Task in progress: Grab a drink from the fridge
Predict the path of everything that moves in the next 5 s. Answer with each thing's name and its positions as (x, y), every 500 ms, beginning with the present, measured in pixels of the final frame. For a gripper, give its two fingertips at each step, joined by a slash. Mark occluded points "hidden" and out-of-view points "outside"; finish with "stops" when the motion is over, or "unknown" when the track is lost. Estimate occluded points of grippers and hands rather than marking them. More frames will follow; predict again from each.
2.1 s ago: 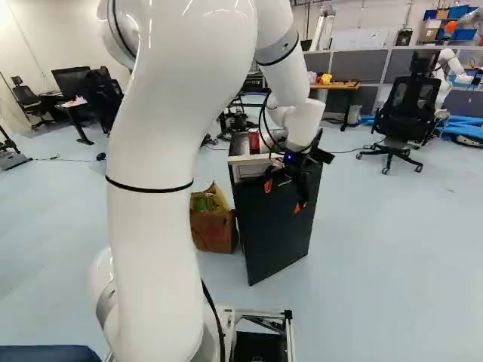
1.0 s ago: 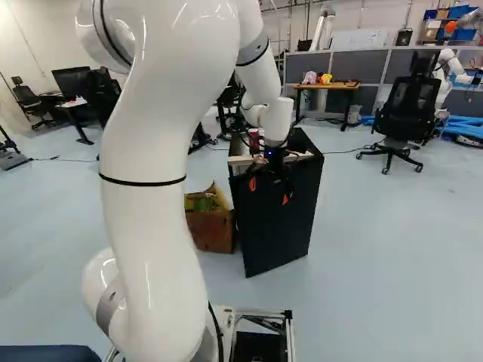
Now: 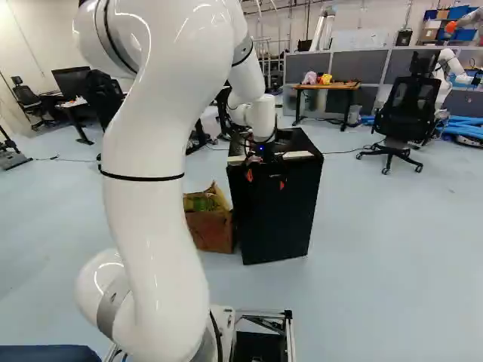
black gripper with orange fingertips: (251, 182)/(281, 189) (253, 178)/(283, 185) (255, 176)/(285, 180) (252, 180)/(283, 185) (249, 180)/(280, 185) (244, 173)/(275, 177) (239, 165)/(270, 168) (240, 150)/(272, 152) (243, 135)/(274, 136) stops

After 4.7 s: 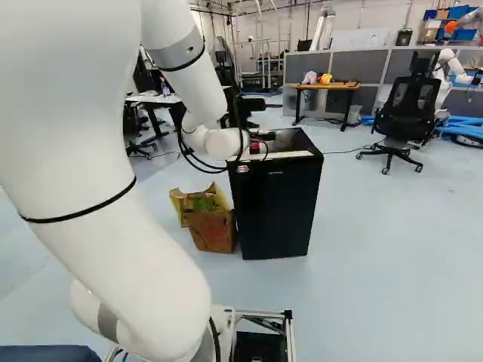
black gripper with orange fingertips: (244, 135)/(275, 136) (243, 136)/(272, 137) (241, 137)/(269, 139) (241, 140)/(269, 143) (242, 141)/(270, 143) (242, 140)/(270, 141) (243, 140)/(271, 141) (243, 140)/(271, 141) (245, 139)/(268, 141) (247, 138)/(263, 139) (246, 136)/(262, 137)

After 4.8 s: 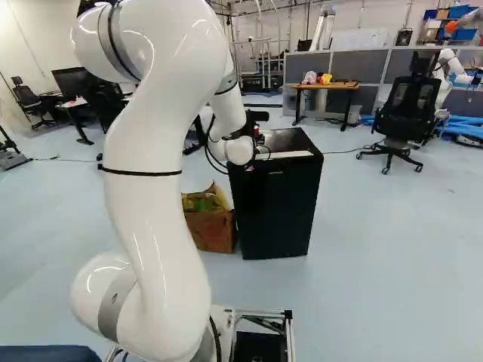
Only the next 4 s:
red soda can: (254, 137) (253, 135) (253, 134) (247, 135) (240, 139) (231, 149) (222, 159) (220, 166) (218, 170)
black gripper with orange fingertips: (247, 137)/(263, 138) (246, 135)/(262, 137) (245, 134)/(261, 135) (240, 136)/(256, 137) (232, 140)/(249, 142) (223, 150)/(240, 152) (214, 161)/(232, 162) (211, 168)/(229, 169) (209, 172)/(228, 173)

